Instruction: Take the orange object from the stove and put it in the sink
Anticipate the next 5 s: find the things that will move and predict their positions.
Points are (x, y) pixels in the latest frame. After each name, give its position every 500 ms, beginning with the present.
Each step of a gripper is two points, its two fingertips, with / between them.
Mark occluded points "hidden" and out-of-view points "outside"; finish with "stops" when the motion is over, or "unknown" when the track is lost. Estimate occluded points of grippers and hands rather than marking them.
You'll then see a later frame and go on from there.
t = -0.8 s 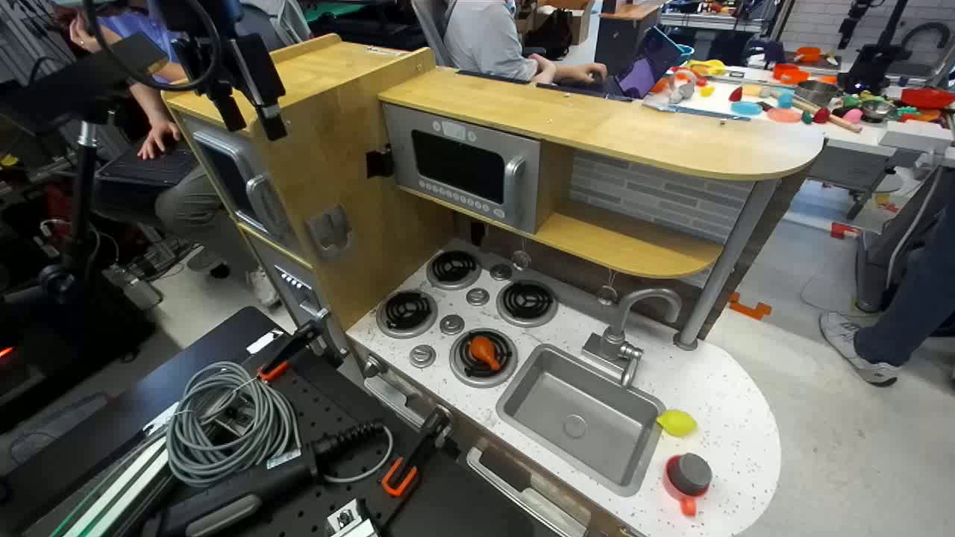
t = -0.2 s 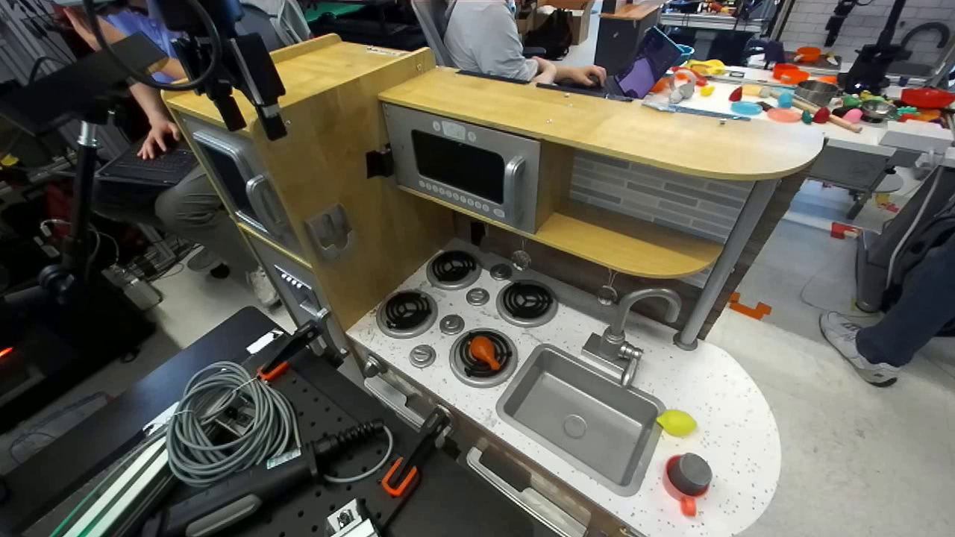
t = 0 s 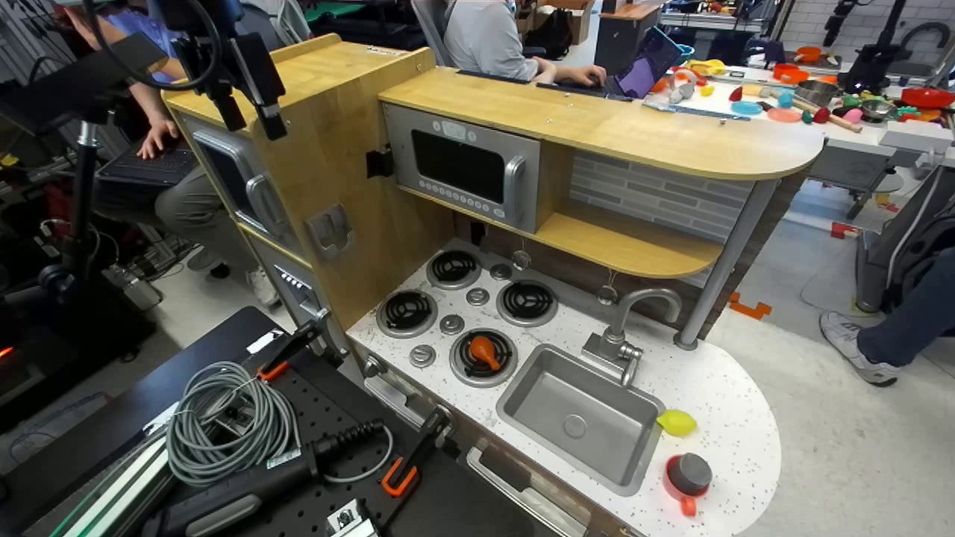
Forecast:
gripper: (279, 136)/(241, 129) (305, 142)/(262, 135) (403, 185)/(348, 174) (453, 278)/(398, 263) (453, 355)/(401, 342) (481, 379)/(431, 369) (498, 379)/(450, 374) (512, 353)/(466, 353) (509, 341)/(465, 342) (503, 347)/(461, 345) (505, 350)/(462, 347)

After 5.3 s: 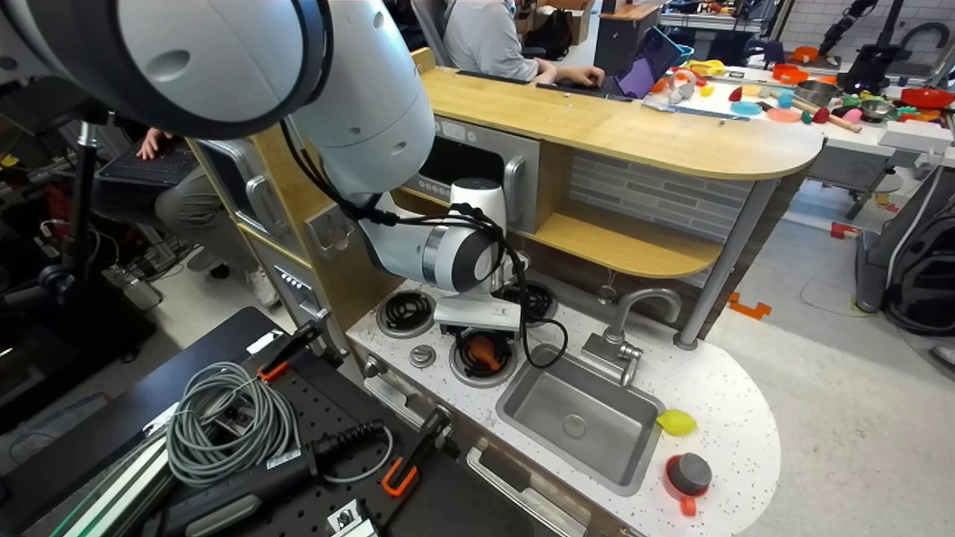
orange toy drumstick: (483, 352) (482, 354) (505, 372) (538, 400) (564, 438) (571, 436) (574, 420) stops
gripper: (504, 350)/(462, 347) (495, 351)/(471, 348) (508, 366)/(483, 362) (558, 400)/(529, 393) (582, 442)/(552, 430) (591, 442)/(565, 427) (588, 419)/(564, 404) (590, 421)/(567, 406) (580, 435)/(559, 421) (585, 425)/(546, 399) (583, 406)/(539, 376)

